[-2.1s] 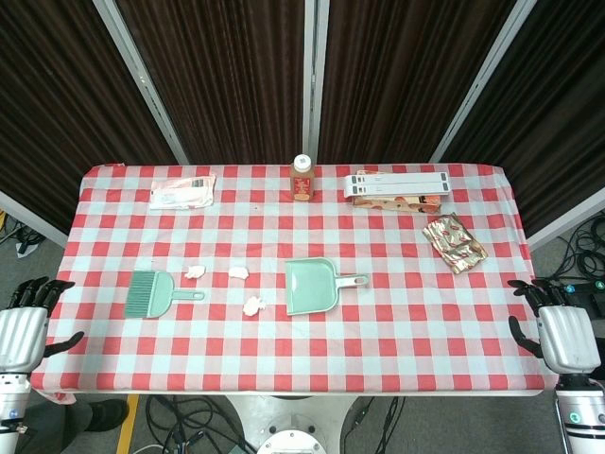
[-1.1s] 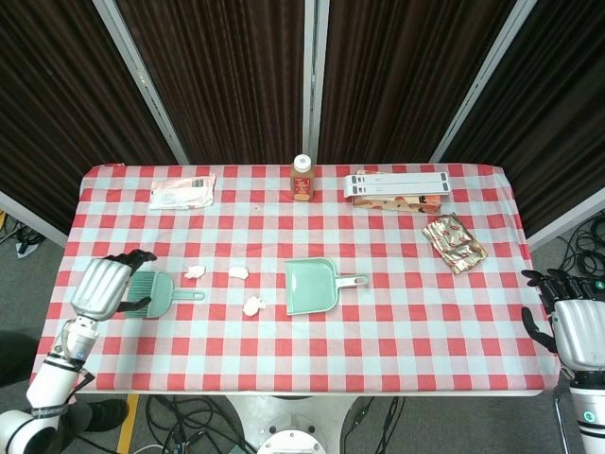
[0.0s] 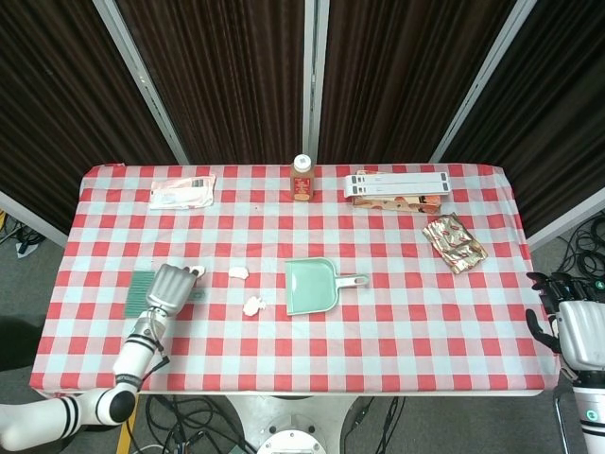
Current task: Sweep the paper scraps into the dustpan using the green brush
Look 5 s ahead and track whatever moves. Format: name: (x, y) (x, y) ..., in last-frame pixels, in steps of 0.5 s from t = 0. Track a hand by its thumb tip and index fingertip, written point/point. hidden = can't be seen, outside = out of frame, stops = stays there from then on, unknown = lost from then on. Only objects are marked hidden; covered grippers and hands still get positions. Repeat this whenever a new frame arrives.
green brush: (157, 294) (157, 294) (157, 294) (160, 295) (170, 288) (163, 285) (160, 284) (159, 284) (159, 283) (163, 276) (176, 271)
left robot hand: (191, 296)/(197, 276) (193, 298)/(199, 280) (195, 299)/(201, 286) (196, 300)/(202, 288) (191, 295)/(197, 278) (182, 290)/(188, 272) (181, 290)/(185, 272) (180, 290)/(184, 272) (180, 288)/(183, 271) (182, 278)/(186, 261) (195, 269)/(199, 253)
right robot hand: (529, 310)/(527, 274) (531, 312)/(529, 276) (535, 313)/(533, 277) (534, 313)/(532, 278) (485, 306)/(476, 276) (396, 299)/(377, 266) (367, 293)/(350, 266) (356, 291)/(340, 267) (352, 290)/(336, 267) (351, 288)/(336, 264) (347, 287)/(333, 262)

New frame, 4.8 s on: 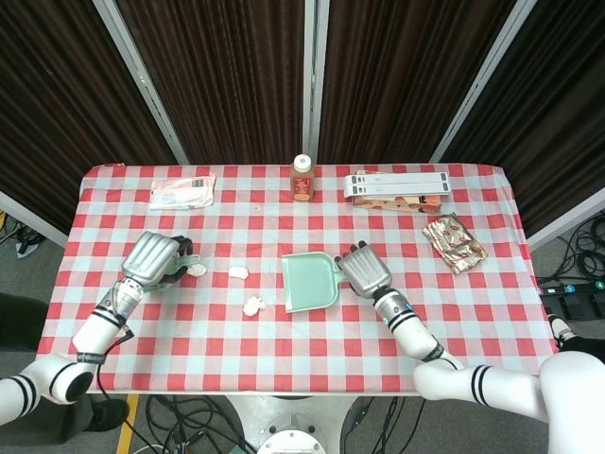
green brush: (167, 270) (189, 274) (215, 282) (242, 287) (266, 293) (248, 294) (253, 294) (260, 295) (259, 300) (270, 303) (285, 300)
green dustpan: (316, 281) (309, 288) (302, 287) (298, 283) (294, 284) (295, 288) stops
white paper scrap: (197, 270) hidden hidden hidden hidden (272, 288) (274, 292) (277, 294) (279, 295) (281, 297) hidden
white paper scrap: (238, 272) (238, 272) (238, 272) hidden hidden (282, 285) (283, 288) (285, 290) (286, 292) (286, 293) hidden
white paper scrap: (253, 305) (253, 305) (253, 305) (253, 305) hidden (261, 307) (263, 310) (264, 312) (265, 312) (267, 312) hidden
left robot hand: (185, 269)/(189, 252) (210, 270)/(215, 254) (234, 278)/(240, 262) (260, 285)/(266, 269) (281, 292)/(287, 274) (262, 293)/(268, 276) (266, 293)/(270, 276) (272, 293)/(276, 276) (272, 297)/(276, 280) (284, 301)/(287, 283) (301, 297)/(304, 280)
right robot hand: (352, 286)/(337, 260) (340, 288)/(327, 266) (333, 288)/(319, 265) (329, 285)/(315, 262) (325, 286)/(311, 264) (326, 287)/(312, 266) stops

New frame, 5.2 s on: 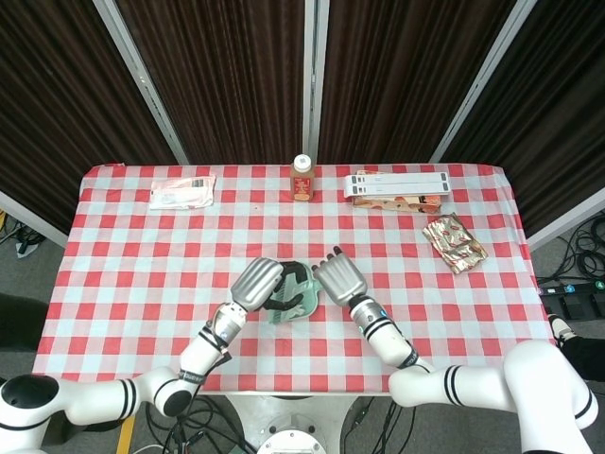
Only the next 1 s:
green brush: (285, 298) (258, 286) (203, 279)
green dustpan: (297, 290) (307, 284) (309, 284)
left robot hand: (302, 296)/(305, 279) (269, 285)/(272, 267) (219, 282)/(225, 265)
right robot hand: (328, 289)/(314, 268) (343, 287)/(329, 264) (361, 289)/(337, 244)

